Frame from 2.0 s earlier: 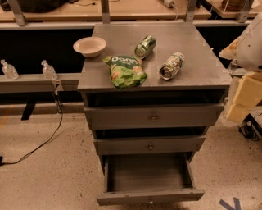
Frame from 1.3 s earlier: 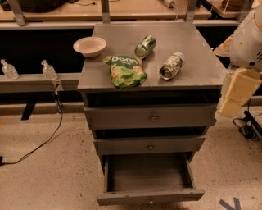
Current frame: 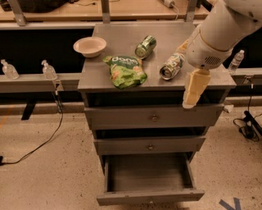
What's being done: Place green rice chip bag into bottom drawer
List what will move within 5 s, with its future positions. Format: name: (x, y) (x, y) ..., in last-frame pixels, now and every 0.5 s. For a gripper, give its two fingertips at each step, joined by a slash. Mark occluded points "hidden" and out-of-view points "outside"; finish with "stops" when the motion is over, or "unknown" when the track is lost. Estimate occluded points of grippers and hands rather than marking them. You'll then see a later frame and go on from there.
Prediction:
green rice chip bag: (126, 71) (126, 71) (126, 71) (126, 71) (126, 71) (123, 70) (121, 68) (121, 66) (125, 62) (134, 65) (143, 68)
robot gripper: (176, 50)/(187, 107) (169, 49)/(181, 107) (151, 48)/(167, 107) (136, 45)/(154, 101) (120, 43)/(140, 95) (115, 57)/(128, 91) (116, 64)/(122, 83) (121, 61)/(125, 76) (130, 51)/(133, 64) (146, 53)/(149, 67) (161, 55)/(165, 70)

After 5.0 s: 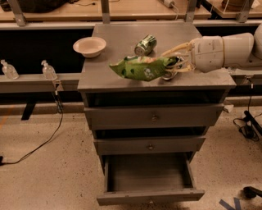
green rice chip bag: (143, 68) (143, 75) (141, 75) (139, 76) (136, 88) (134, 104) (133, 112) (133, 128) (133, 144) (135, 154) (137, 159)
robot gripper: (161, 55)/(165, 70) (163, 61)/(167, 76) (161, 60)/(166, 76) (160, 62)/(164, 78) (159, 75)/(164, 92) (159, 93)/(165, 112) (158, 101)/(164, 120) (157, 118)/(162, 136) (155, 136)/(159, 152) (156, 148)/(158, 163) (156, 152)/(158, 166)

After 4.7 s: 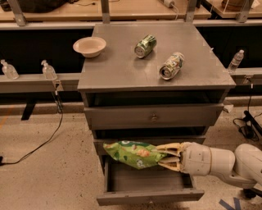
green rice chip bag: (135, 154) (139, 161) (142, 167) (144, 171) (146, 170) (150, 165) (151, 165) (151, 167) (150, 169) (149, 170) (148, 176)
robot gripper: (156, 148)/(158, 163) (156, 153)/(159, 167) (158, 160)/(159, 171) (159, 166)/(160, 176) (160, 165)/(160, 176) (162, 160)/(162, 169) (163, 160)/(163, 168) (162, 163)/(162, 170) (161, 164)/(161, 172) (160, 165)/(160, 172) (159, 162)/(159, 177)

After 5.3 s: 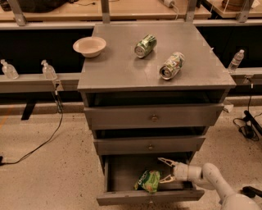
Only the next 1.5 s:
robot gripper: (158, 158)/(159, 182) (161, 152)/(160, 189) (164, 153)/(162, 191) (167, 154)/(165, 192)

